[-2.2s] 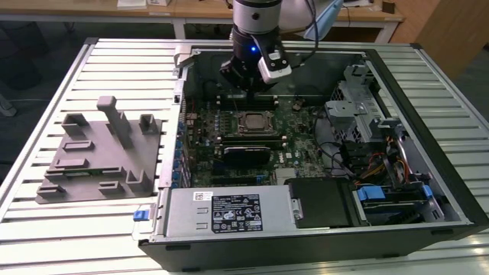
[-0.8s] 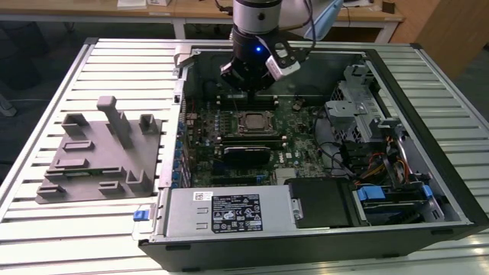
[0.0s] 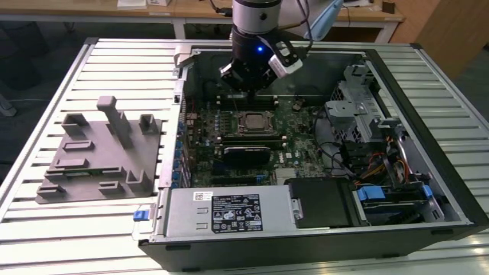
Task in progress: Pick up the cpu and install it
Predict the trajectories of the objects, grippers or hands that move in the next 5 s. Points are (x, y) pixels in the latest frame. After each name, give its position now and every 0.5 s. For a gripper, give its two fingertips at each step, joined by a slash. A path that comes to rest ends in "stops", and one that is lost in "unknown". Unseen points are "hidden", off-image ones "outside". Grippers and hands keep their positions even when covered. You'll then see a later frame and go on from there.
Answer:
gripper: (250, 102)/(253, 102) (248, 102)/(251, 102) (247, 102)/(250, 102) (244, 102)/(247, 102) (241, 102)/(244, 102) (238, 102)/(241, 102) (234, 102)/(237, 101) (229, 101)/(232, 100) (227, 101)/(230, 100) stops

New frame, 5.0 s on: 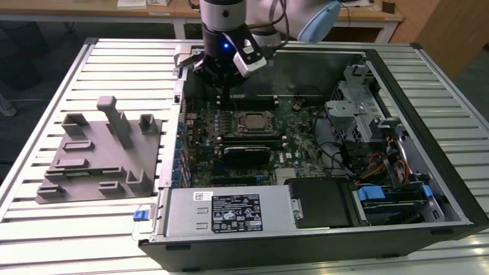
metal CPU socket lever: (235, 103) (235, 103) (236, 102) (241, 103) (250, 105) stops
gripper: (225, 99)/(228, 99) (225, 97)/(228, 97) (228, 97)/(231, 96) (232, 96)/(235, 95) (238, 96)/(241, 95) (239, 96)/(242, 95) (239, 96)/(242, 95) (240, 97)/(243, 96) (243, 98)/(246, 97) (245, 99)/(248, 98) (247, 100)/(250, 99)

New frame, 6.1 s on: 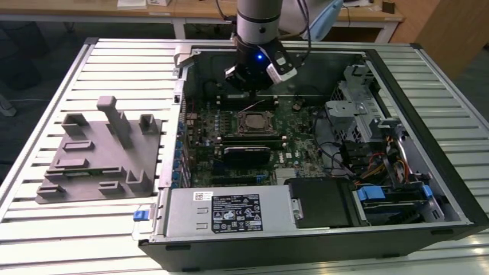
gripper: (251, 102)/(254, 102) (251, 103)/(254, 102) (254, 104)/(257, 103) (257, 106)/(260, 105) (257, 107)/(260, 107) (258, 108)/(261, 108) (258, 110)/(261, 109) stops

